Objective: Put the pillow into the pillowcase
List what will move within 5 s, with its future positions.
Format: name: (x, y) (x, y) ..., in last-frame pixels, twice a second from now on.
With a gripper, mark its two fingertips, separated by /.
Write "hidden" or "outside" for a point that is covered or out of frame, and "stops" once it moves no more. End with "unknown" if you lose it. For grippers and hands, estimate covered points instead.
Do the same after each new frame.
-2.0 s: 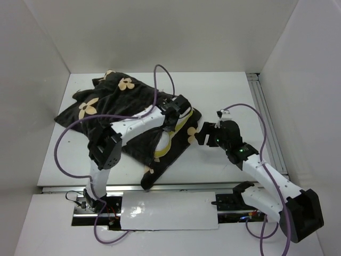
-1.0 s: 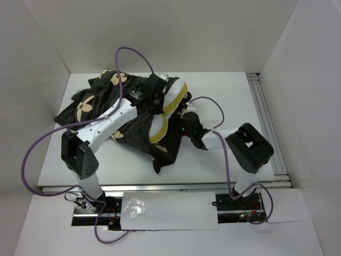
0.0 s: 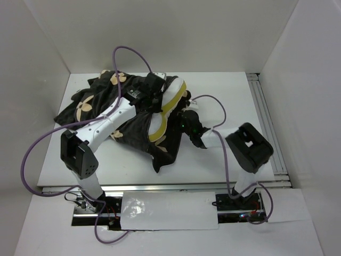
black pillowcase with tan flowers: (130, 112) (142, 115) (153, 115) (158, 114) (155, 112) (154, 113) (152, 113) (151, 112) (150, 111) stops
white pillow with yellow band: (143, 107) (152, 108) (156, 105) (161, 108) (158, 108) (156, 109) (154, 109) (153, 107) (153, 104) stops
robot's left gripper: (158, 109)/(158, 109) (163, 114)/(163, 114) (155, 110)/(155, 110) (169, 119)/(169, 119) (166, 120)/(166, 120) (164, 121)/(164, 121) (165, 121)/(165, 121) (165, 121)/(165, 121) (158, 111)/(158, 111) (153, 111)/(153, 111) (150, 109)/(150, 109)
robot's right gripper: (171, 122)/(171, 122) (196, 123)/(196, 123) (215, 124)/(215, 124) (217, 131)/(217, 131) (223, 142)/(228, 144) (193, 132)/(199, 133) (177, 131)/(186, 132) (179, 131)/(179, 131) (195, 118)/(195, 118) (208, 132)/(208, 132) (209, 129)/(209, 129)

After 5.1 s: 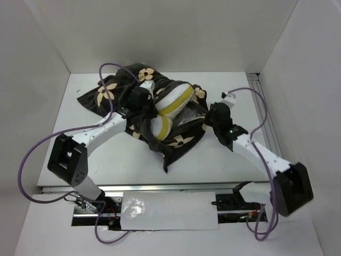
black pillowcase with tan flowers: (148, 109) (144, 100) (149, 102) (151, 105) (152, 108) (152, 111) (150, 115) (148, 118) (146, 122) (143, 127) (140, 131)
white pillow with yellow band: (152, 103) (157, 97) (160, 99) (163, 103) (167, 106) (167, 111) (165, 116) (168, 118) (166, 121) (157, 128) (150, 133)
robot's left gripper: (156, 112)/(156, 112) (170, 114)/(170, 114) (165, 109)/(178, 112) (169, 88)/(185, 93) (185, 94)/(199, 101) (195, 111)/(195, 111) (183, 119)/(183, 119) (189, 117)/(189, 117) (191, 114)/(191, 114) (164, 119)/(179, 123) (161, 139)/(177, 146)
robot's right gripper: (208, 114)/(208, 114) (206, 82)/(206, 82) (206, 86)/(206, 86) (208, 89)/(208, 89) (208, 98)/(208, 98) (212, 103)/(212, 103) (215, 102)/(215, 102) (214, 84)/(214, 84) (199, 91)/(199, 91) (210, 78)/(224, 81) (199, 125)/(209, 126)

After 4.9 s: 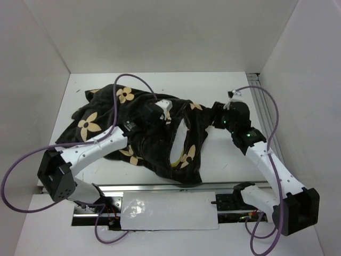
black pillowcase with tan flowers: (140, 131) (140, 131) (139, 129) (138, 123) (140, 123) (141, 125) (143, 125) (143, 124) (140, 127) (145, 129) (146, 129)
white pillow with yellow band: (150, 133) (150, 133) (151, 131) (153, 125) hidden hidden hidden hidden hidden hidden hidden
robot's left gripper: (158, 132)/(174, 137) (166, 145)/(176, 148) (170, 144)/(170, 144) (175, 132)/(176, 132) (168, 131)/(175, 131) (131, 113)/(150, 110) (102, 139)/(119, 130) (99, 136)/(115, 127) (99, 131)/(114, 121) (89, 109)/(104, 99) (89, 104)/(102, 95)
robot's right gripper: (204, 115)/(214, 117) (185, 138)/(192, 137) (188, 138)/(188, 138) (188, 129)/(188, 129) (189, 120)/(193, 119) (192, 120)/(199, 119) (169, 141)/(178, 138) (168, 134)/(168, 134) (185, 129)/(185, 129) (189, 124)/(207, 123) (196, 99)/(212, 103)

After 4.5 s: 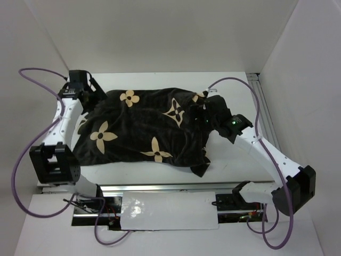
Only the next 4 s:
black pillowcase with tan flowers: (145, 129) (146, 129) (146, 129) (146, 129) (145, 119) (145, 88) (154, 94) (166, 125) (167, 126)
robot's left gripper: (89, 109)/(104, 99) (89, 104)/(102, 95) (92, 103)/(104, 94) (88, 106)/(99, 96) (101, 101)/(101, 101) (86, 61)/(86, 61) (69, 93)/(69, 93) (73, 140)/(82, 123) (88, 132)/(101, 119)
robot's right gripper: (189, 124)/(207, 123) (196, 99)/(212, 103) (195, 92)/(210, 97) (187, 93)/(200, 99) (187, 97)/(187, 97) (187, 50)/(187, 50) (214, 66)/(224, 66) (238, 100)/(251, 110) (220, 104)/(236, 112)

